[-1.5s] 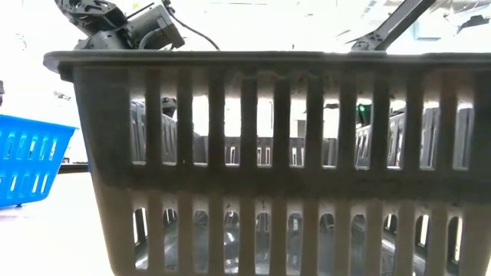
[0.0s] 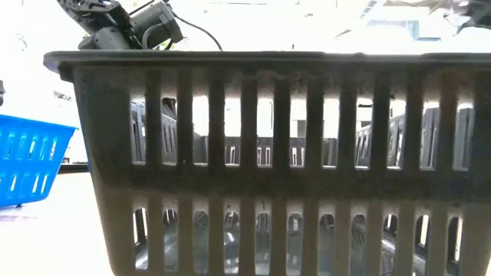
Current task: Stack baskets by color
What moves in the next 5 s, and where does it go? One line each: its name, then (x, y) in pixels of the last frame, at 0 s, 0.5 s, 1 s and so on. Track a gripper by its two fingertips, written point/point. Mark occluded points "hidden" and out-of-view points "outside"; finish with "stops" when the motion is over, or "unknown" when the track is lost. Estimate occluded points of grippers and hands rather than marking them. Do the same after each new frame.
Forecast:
green slotted basket: hidden hidden hidden hidden hidden hidden (384, 124) (365, 127) (351, 135) (349, 145) (349, 148)
right gripper: outside outside outside outside outside outside (399, 120)/(404, 120) (381, 123)/(385, 123) (362, 134)/(366, 134) (356, 143)/(361, 143) (359, 144)/(364, 144)

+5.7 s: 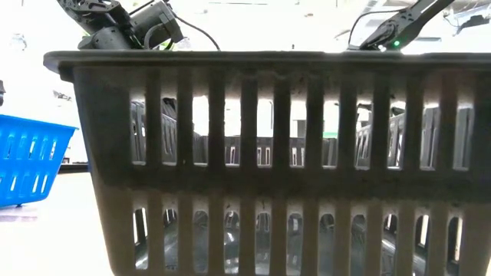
left gripper: (189, 144)/(184, 147) (189, 144)/(184, 147) (189, 144)/(184, 147) (189, 144)/(184, 147) (189, 143)/(184, 147) (190, 142)/(185, 145) (191, 140)/(186, 144) (193, 138)/(188, 142) (196, 137)/(190, 141) (198, 136)/(192, 140) (208, 96)/(195, 106)
right gripper: (355, 146)/(360, 146) (350, 149)/(356, 149) (350, 147)/(357, 147) (351, 145)/(358, 145) (350, 138)/(358, 139) (345, 126)/(356, 126) (341, 113)/(354, 114) (342, 114)/(357, 115) (347, 124)/(364, 125) (350, 130)/(368, 131) (343, 128)/(359, 130)

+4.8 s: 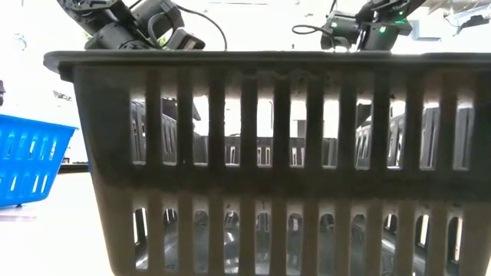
left gripper: (203, 130)/(189, 138) (215, 47)/(204, 57) outside outside outside outside outside outside outside outside outside
right gripper: (350, 130)/(368, 131) (332, 125)/(344, 128) (315, 107)/(336, 109) (284, 110)/(308, 116) (264, 135)/(290, 140) (259, 145)/(288, 149) (254, 144)/(283, 149) (250, 143)/(275, 147) (250, 143)/(263, 145) (251, 143)/(257, 145) (251, 140)/(257, 142)

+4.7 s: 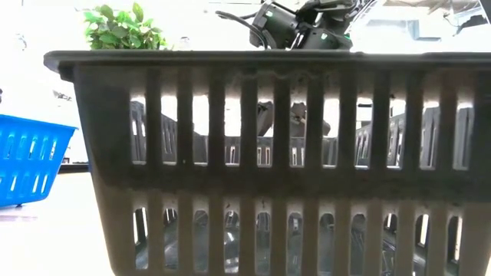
black slotted basket: hidden hidden hidden (229, 136) (245, 138) (262, 139) (275, 141) (275, 143) (275, 144) (275, 144) hidden
right gripper: (251, 143)/(257, 145) (251, 138)/(257, 140) (250, 133)/(256, 135) (250, 128)/(256, 130) (261, 129)/(267, 131) (272, 131)/(277, 132) (281, 132)/(285, 133) (280, 132)/(284, 134) (280, 133)/(285, 135) (281, 134)/(286, 136) (282, 138)/(287, 139)

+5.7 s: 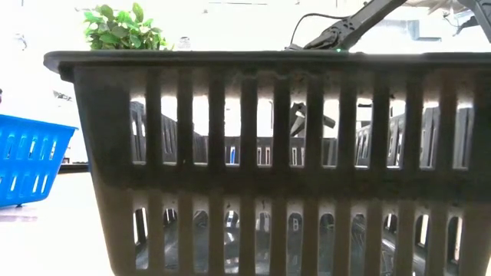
right gripper: (282, 144)/(288, 146) (279, 144)/(298, 147) (277, 137)/(292, 140) (278, 149)/(296, 152) (274, 130)/(288, 132) (272, 117)/(283, 119) (278, 131)/(291, 133) (280, 141)/(298, 142) (280, 145)/(298, 146) (279, 151)/(298, 152) (278, 157)/(297, 158)

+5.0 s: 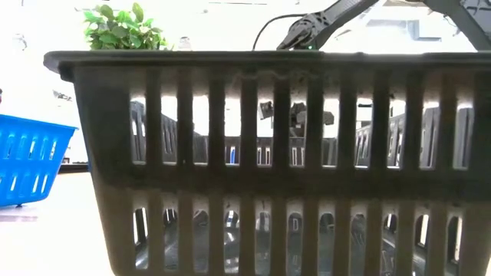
black slotted basket: (282, 167) (282, 167) (282, 167) (282, 167) (282, 167) (282, 167) (282, 167) (282, 167) (282, 167) (275, 153) (266, 135)
right gripper: (278, 157)/(297, 158) (272, 147)/(290, 148) (263, 141)/(280, 141) (266, 136)/(286, 137) (300, 119)/(341, 123) (335, 101)/(396, 108) (353, 92)/(421, 100) (351, 92)/(420, 100) (332, 135)/(387, 134) (312, 134)/(349, 132) (291, 119)/(311, 119)

